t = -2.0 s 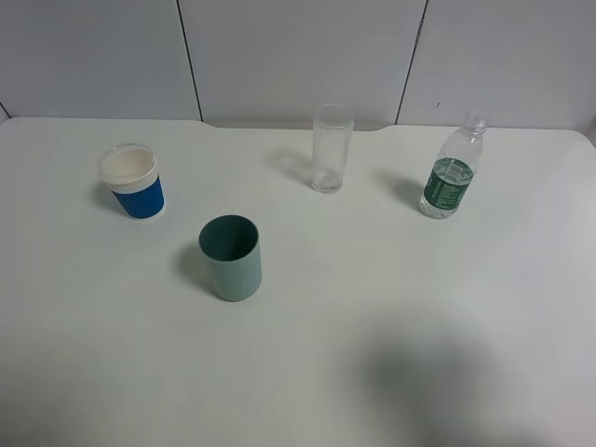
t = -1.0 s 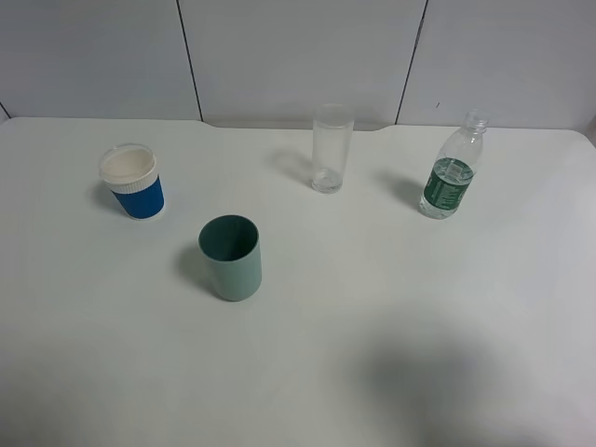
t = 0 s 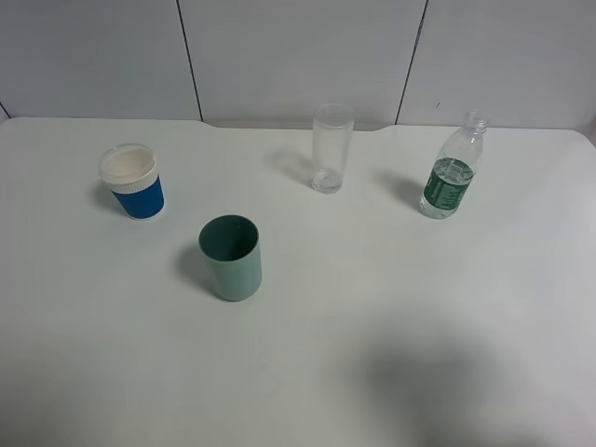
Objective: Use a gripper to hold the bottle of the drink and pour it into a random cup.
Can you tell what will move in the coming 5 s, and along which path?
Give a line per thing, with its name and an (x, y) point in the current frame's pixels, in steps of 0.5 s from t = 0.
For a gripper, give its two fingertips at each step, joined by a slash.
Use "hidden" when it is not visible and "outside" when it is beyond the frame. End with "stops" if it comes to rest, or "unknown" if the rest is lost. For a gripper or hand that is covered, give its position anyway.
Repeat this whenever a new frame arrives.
black robot gripper: outside outside outside outside outside (576, 183)/(587, 166) (544, 184)/(561, 169) (519, 173)/(558, 158) (488, 178)/(521, 167) (467, 182)/(495, 176) (452, 189)/(483, 184)

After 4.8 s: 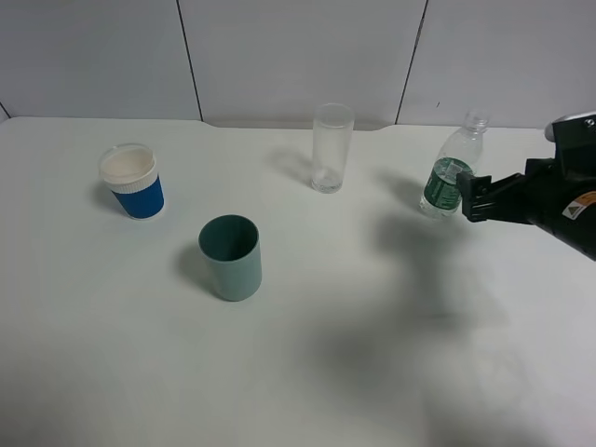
clear plastic bottle with green label: (453, 168) (453, 168) (453, 168) (453, 168) (453, 168) (455, 168) (454, 167) (450, 166) (449, 132) (457, 112) (462, 129)
black robot gripper: (459, 183)/(485, 180) (445, 195)/(480, 188) (431, 198)/(473, 189) (419, 185)/(466, 176) (417, 181)/(466, 169) (427, 178)/(472, 166) (432, 175)/(471, 164) (428, 174)/(467, 164) (426, 141)/(466, 130) (431, 121)/(475, 111) (436, 137)/(478, 127)

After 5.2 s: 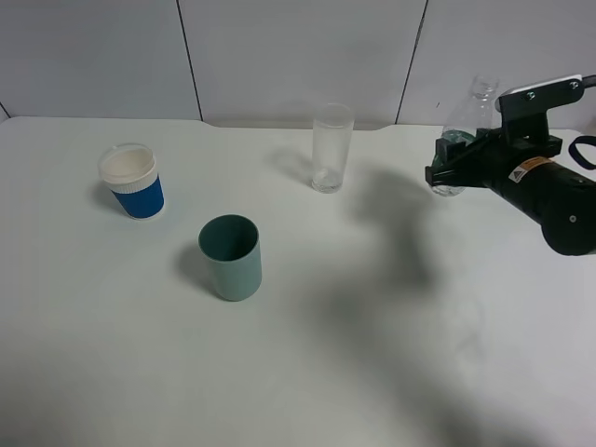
clear plastic bottle with green label: (464, 139) (456, 127) (442, 112) (434, 103) (430, 102) (423, 104) (419, 98) (416, 95) (414, 96) stops
black robot gripper: (438, 147)/(480, 137) (431, 138)/(471, 123) (420, 128)/(458, 108) (414, 120)/(450, 95) (410, 117)/(443, 90) (411, 121)/(437, 87) (409, 116)/(433, 81) (408, 114)/(429, 77) (407, 116)/(425, 78) stops

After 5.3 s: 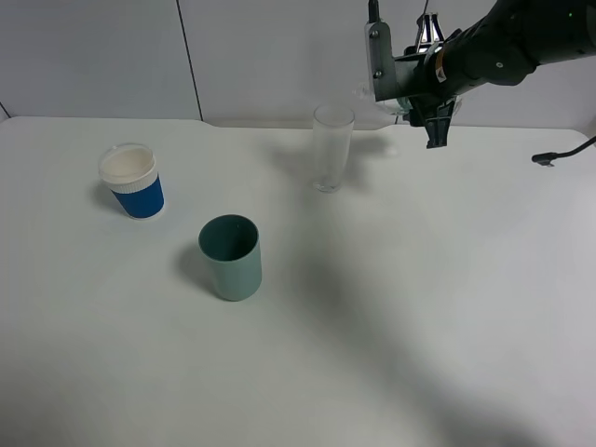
clear plastic bottle with green label: (412, 97) (413, 90) (412, 92) (412, 91) (414, 83) (414, 85) (412, 85) (404, 85) (398, 87) (393, 88) (392, 82)
black robot gripper: (411, 121)/(420, 77) (413, 115)/(422, 71) (415, 116)/(419, 72) (417, 115)/(417, 70) (418, 108)/(416, 64) (423, 109)/(416, 64) (421, 110)/(414, 64) (412, 109)/(407, 64) (407, 112)/(400, 66) (404, 113)/(395, 67) (402, 108)/(393, 61)

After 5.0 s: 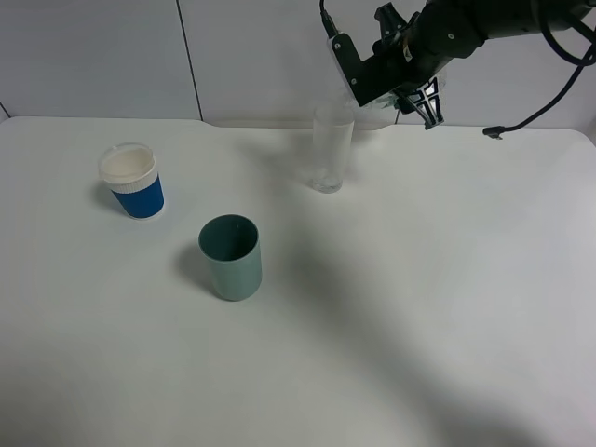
clear plastic bottle with green label: (392, 82) (391, 80) (391, 79) (391, 79) (391, 78) (391, 78) (391, 77) (391, 75) (387, 70) (385, 67) (384, 65)
black robot gripper: (402, 108)/(393, 61) (406, 106)/(392, 60) (406, 105)/(391, 59) (407, 103)/(391, 58) (407, 102)/(390, 58) (407, 102)/(390, 58) (408, 102)/(390, 57) (409, 99)/(389, 54) (407, 94)/(385, 50) (405, 91)/(383, 46) (404, 89)/(381, 45)

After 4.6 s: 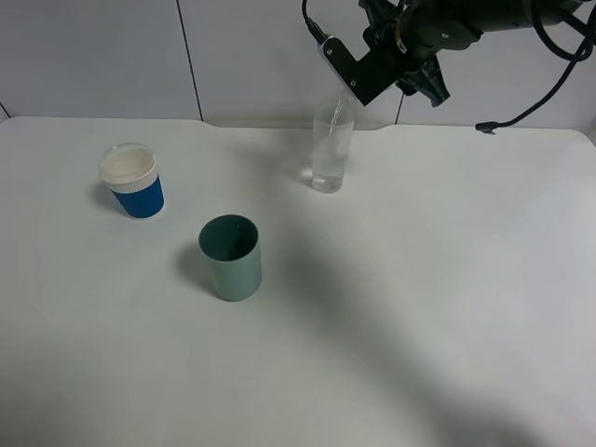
black robot gripper: (405, 90)/(383, 46) (404, 89)/(380, 44) (404, 86)/(379, 43) (403, 83)/(376, 41) (403, 81)/(375, 39) (402, 80)/(374, 38) (402, 80)/(374, 38) (387, 89)/(379, 46) (374, 92)/(385, 51) (369, 76)/(394, 47) (366, 69)/(403, 51)

